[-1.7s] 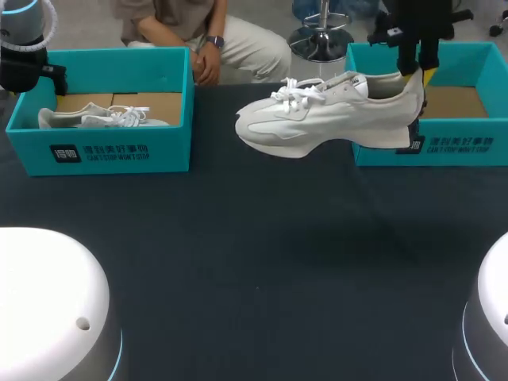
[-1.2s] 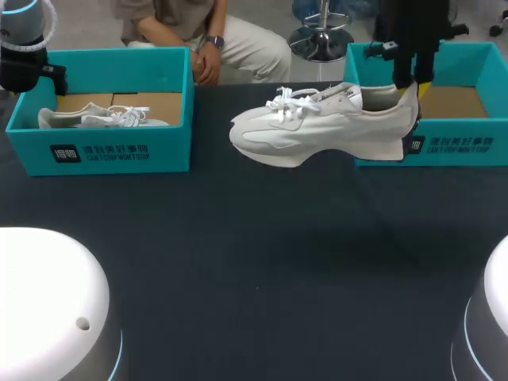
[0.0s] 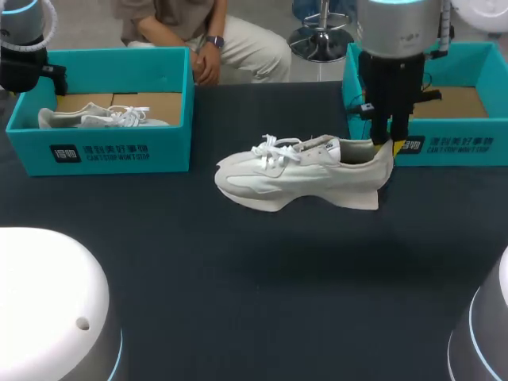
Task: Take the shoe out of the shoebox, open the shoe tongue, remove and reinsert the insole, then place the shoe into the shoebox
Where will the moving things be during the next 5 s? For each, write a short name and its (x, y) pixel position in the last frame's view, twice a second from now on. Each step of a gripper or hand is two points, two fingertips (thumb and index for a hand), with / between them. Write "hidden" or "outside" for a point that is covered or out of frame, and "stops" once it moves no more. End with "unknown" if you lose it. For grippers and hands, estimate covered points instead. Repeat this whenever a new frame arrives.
white sneaker: (305, 173) (297, 200) (290, 226) (283, 243) (280, 246) stops
hand on the left: (203, 67)/(202, 80) (203, 67)/(202, 80) (203, 67)/(202, 80) (203, 67)/(202, 80) (203, 67)/(202, 80) (203, 67)/(202, 80) (203, 67)/(202, 80) (203, 67)/(202, 80) (203, 67)/(202, 80) (212, 69)/(211, 82) (212, 55)/(213, 70)
hand on the right: (198, 64)/(198, 81) (198, 64)/(198, 81) (198, 64)/(198, 81) (198, 64)/(198, 81) (198, 64)/(198, 81) (198, 64)/(198, 81) (198, 64)/(198, 81) (198, 64)/(198, 81) (197, 64)/(198, 81) (182, 43)/(192, 68) (175, 30)/(185, 53)
robot's right gripper: (386, 154)/(390, 153) (369, 190)/(373, 189) (360, 215)/(364, 214) (352, 224)/(356, 224) (346, 232)/(350, 231) (342, 234)/(355, 232) (329, 212)/(369, 198) (336, 195)/(366, 168) (344, 200)/(361, 166) (348, 206)/(357, 169) (359, 228)/(345, 188)

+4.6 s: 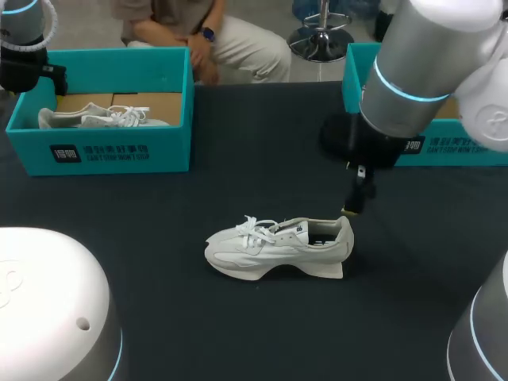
hand on the left: (214, 69)/(213, 83) (212, 52)/(213, 67) (203, 57)/(198, 75) (204, 58)/(199, 75) (204, 59)/(199, 75) (204, 59)/(199, 75) (204, 59)/(199, 75) (204, 59)/(199, 75) (207, 60)/(204, 75) (210, 62)/(211, 75) (214, 63)/(217, 75)
hand on the right: (179, 39)/(190, 65) (175, 28)/(183, 50) (193, 54)/(195, 76) (194, 55)/(196, 77) (194, 56)/(197, 78) (194, 56)/(197, 78) (194, 56)/(197, 78) (194, 56)/(197, 78) (194, 54)/(197, 75) (194, 53)/(196, 72) (194, 52)/(196, 69)
robot's right gripper: (348, 211)/(352, 172) (363, 229)/(345, 189) (372, 228)/(344, 191) (372, 228)/(344, 192) (372, 228)/(344, 192) (369, 226)/(344, 189) (364, 220)/(357, 183) (364, 229)/(360, 191) (367, 234)/(364, 196) (372, 235)/(367, 198) (390, 249)/(383, 211)

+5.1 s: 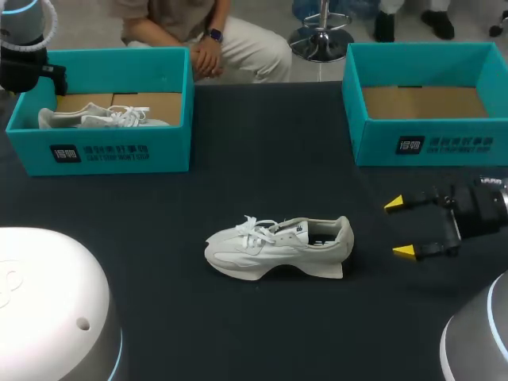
hand on the left: (214, 64)/(218, 75) (214, 65)/(216, 77) (211, 65)/(213, 78) (209, 66)/(210, 80) stops
robot's right gripper: (392, 250)/(386, 213) (394, 259)/(390, 223) (395, 261)/(390, 225) (393, 262)/(390, 227) (370, 265)/(368, 230) (354, 266)/(354, 231) (342, 267)/(343, 233) (335, 268)/(336, 235) (330, 270)/(331, 238) stops

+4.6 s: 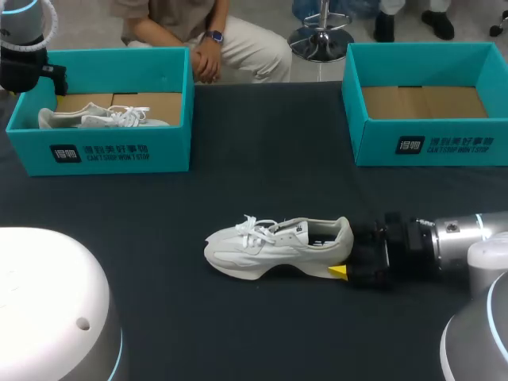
robot's left gripper: (57, 100)/(17, 93) (57, 100)/(17, 93) (63, 99)/(21, 99) (94, 110)/(53, 120) (95, 118)/(52, 128) (97, 118)/(56, 131) (120, 126)/(90, 150) (138, 148)/(129, 178) (134, 149)/(140, 179) (142, 152)/(157, 181) (178, 184)/(215, 207)

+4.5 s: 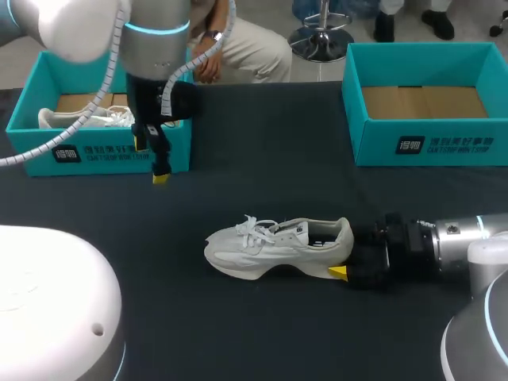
robot's left gripper: (142, 152)/(157, 181) (178, 184)/(215, 207) (197, 201)/(243, 209) (195, 205)/(242, 211) (205, 198)/(251, 206) (235, 197)/(279, 208) (257, 211)/(300, 223) (267, 223)/(307, 236) (269, 232)/(302, 244) (276, 233)/(281, 234) (277, 228)/(279, 228)

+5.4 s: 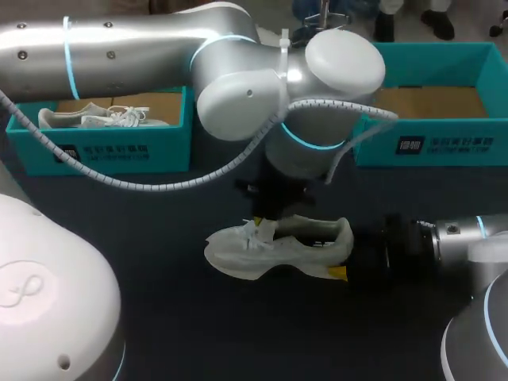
robot's left gripper: (258, 223)/(260, 223) (236, 220)/(251, 222) (234, 224)/(237, 224) (230, 220)/(245, 221) (241, 214)/(244, 214) (230, 226)/(231, 226) (221, 230)/(222, 230) (218, 216)/(241, 217) (226, 195)/(268, 211) (225, 194)/(265, 215) (243, 198)/(272, 232)

